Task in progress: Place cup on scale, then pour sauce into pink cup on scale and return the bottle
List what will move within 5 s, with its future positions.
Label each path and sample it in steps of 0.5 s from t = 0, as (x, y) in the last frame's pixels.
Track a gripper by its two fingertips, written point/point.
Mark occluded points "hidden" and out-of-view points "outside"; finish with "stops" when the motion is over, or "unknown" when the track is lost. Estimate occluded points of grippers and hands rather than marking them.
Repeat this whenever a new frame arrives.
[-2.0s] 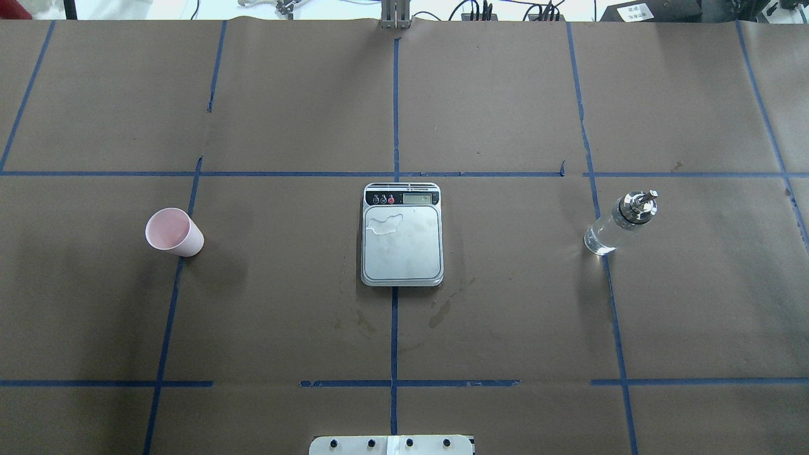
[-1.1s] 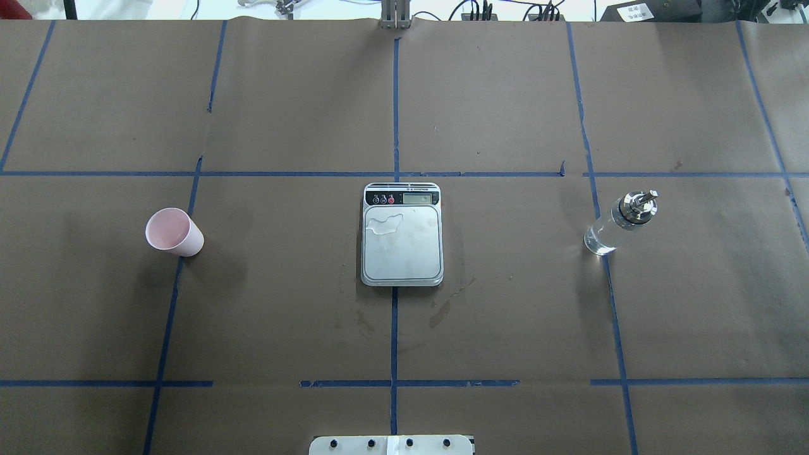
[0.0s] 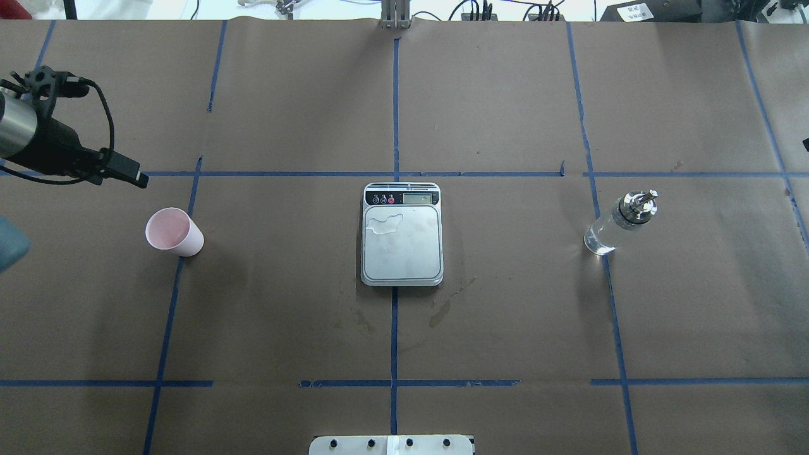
pink cup: (174, 233) (174, 233) (174, 233) (174, 233) (177, 232) (234, 203) (308, 209) (384, 217) (406, 225) stops
robot's left gripper: (109, 187)/(151, 190) (121, 202)/(164, 205) (134, 218)/(176, 223) (137, 229)/(175, 234) (156, 236)/(163, 237) (210, 211)/(211, 211) (327, 217)/(329, 217) (384, 225)/(386, 224) (385, 229)/(387, 228) (387, 236)/(389, 235) (387, 236)/(389, 236)
robot's right gripper: (798, 150)/outside (779, 161)/outside (776, 166)/outside (775, 168)/outside (775, 168)/outside (775, 167)/outside (778, 172)/outside stops

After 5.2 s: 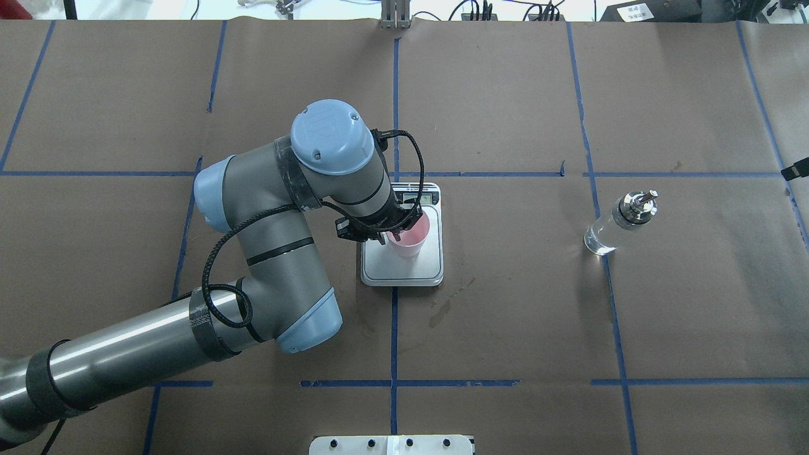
robot's left gripper: (385, 237)/(392, 235) (374, 225)/(409, 216) (341, 206)/(378, 194) (310, 201)/(346, 189) (302, 193)/(339, 182) (228, 150)/(275, 149) (158, 136)/(209, 143) (117, 125)/(167, 139) (97, 120)/(147, 136) stops
robot's right gripper: (780, 178)/outside (766, 176)/(798, 163) (715, 173)/(750, 169) (663, 201)/(704, 205) (630, 235)/(678, 237) (604, 275)/(656, 272) (603, 261)/(651, 259) (603, 239)/(649, 239) (601, 244)/(649, 241) (600, 254)/(648, 250) (595, 254)/(642, 250)

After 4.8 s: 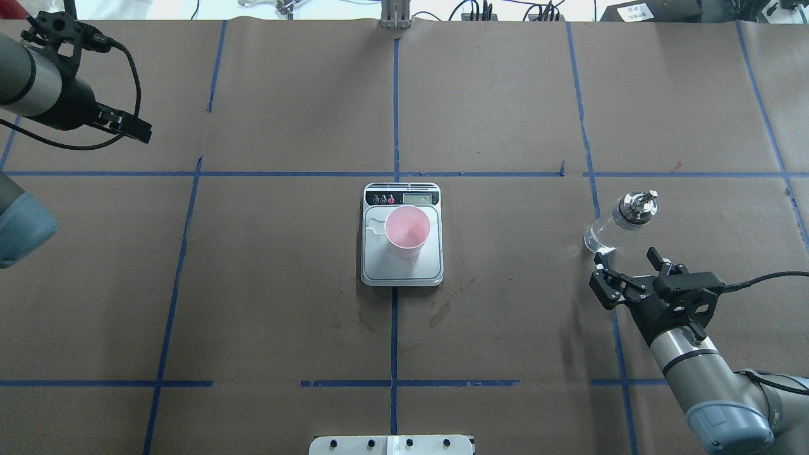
clear glass bottle with metal spout: (618, 225) (618, 225) (618, 225) (618, 225) (618, 225) (618, 225) (618, 223) (611, 207) (573, 192) (530, 183) (518, 180)
robot's right gripper: (596, 254)/(644, 250) (597, 250)/(645, 247) (588, 239)/(635, 238) (587, 237)/(634, 236) (591, 231)/(638, 230) (583, 223)/(629, 222) (582, 217)/(623, 215) (579, 198)/(613, 194) (549, 186)/(584, 180) (510, 179)/(545, 171) (482, 167)/(517, 157)

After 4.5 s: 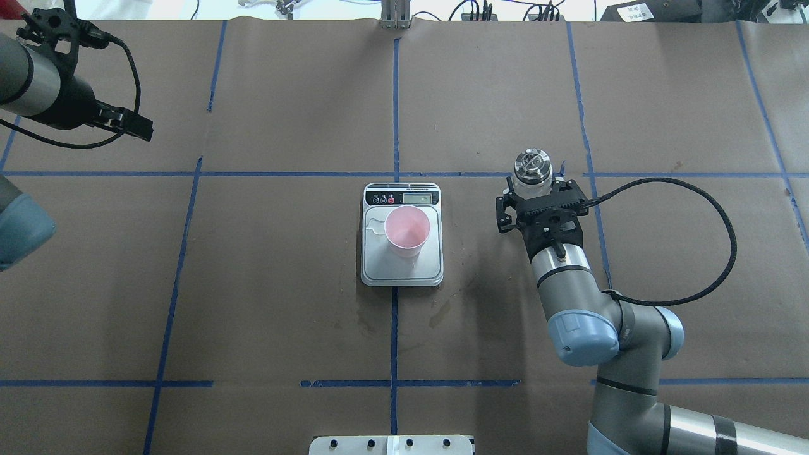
clear glass bottle with metal spout: (530, 183) (518, 180) (507, 176) (500, 176) (499, 180) (496, 181) (495, 182) (494, 181) (494, 181) (494, 185) (495, 194)
robot's right gripper: (510, 179)/(545, 171) (482, 167)/(517, 157) (487, 172)/(517, 155) (500, 173)/(518, 151) (501, 175)/(512, 154) (503, 174)/(507, 153) (503, 174)/(504, 154) (504, 173)/(503, 153) (505, 171)/(501, 153) (502, 176)/(506, 157) (492, 185)/(508, 167)

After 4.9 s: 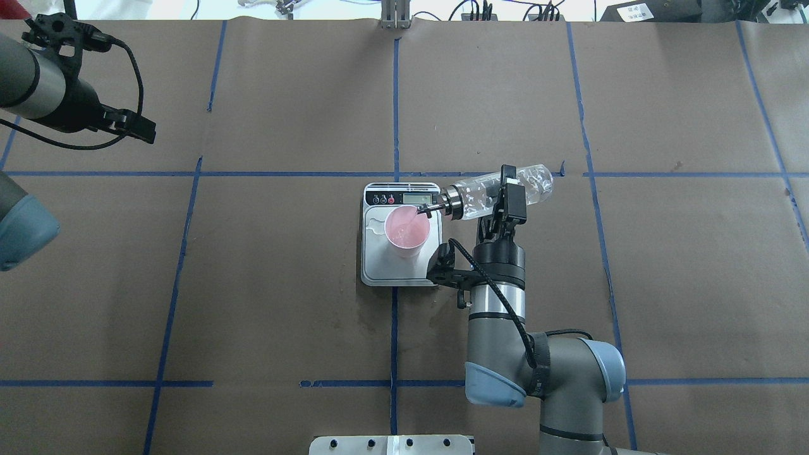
clear glass bottle with metal spout: (493, 192) (508, 203) (523, 213) (543, 221) (567, 226) (592, 231) (609, 235) stops
robot's right gripper: (494, 183)/(508, 165) (478, 193)/(507, 179) (497, 203)/(533, 192) (527, 210)/(564, 204) (561, 214)/(595, 213) (573, 218)/(606, 217) (577, 221)/(611, 221) (579, 224)/(612, 224) (583, 225)/(616, 225) (581, 226)/(616, 226) (576, 230)/(622, 230)

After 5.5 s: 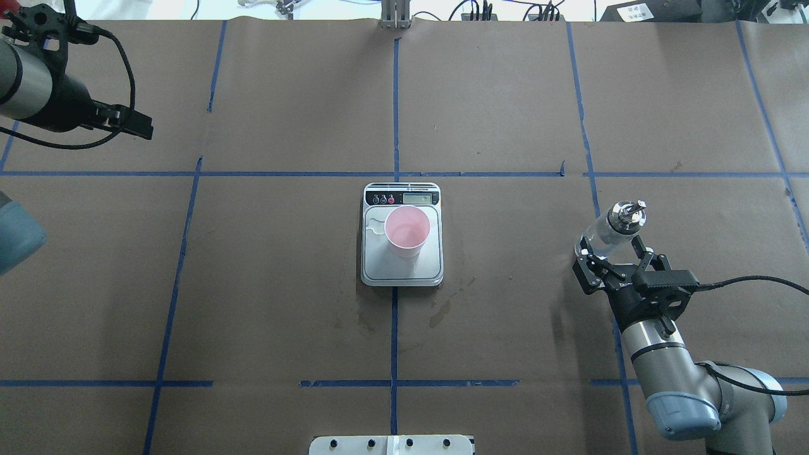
robot's left gripper: (94, 122)/(148, 132) (88, 126)/(143, 135) (89, 127)/(143, 135) (90, 127)/(145, 135) (91, 129)/(145, 138) (85, 131)/(137, 144) (2, 94)/(55, 111) outside outside outside outside
robot's right gripper: (582, 237)/(629, 236) (578, 253)/(624, 251) (610, 274)/(655, 270) (693, 277)/(736, 271) (720, 255)/(764, 249) (718, 185)/(764, 177) (796, 138)/outside outside outside outside outside

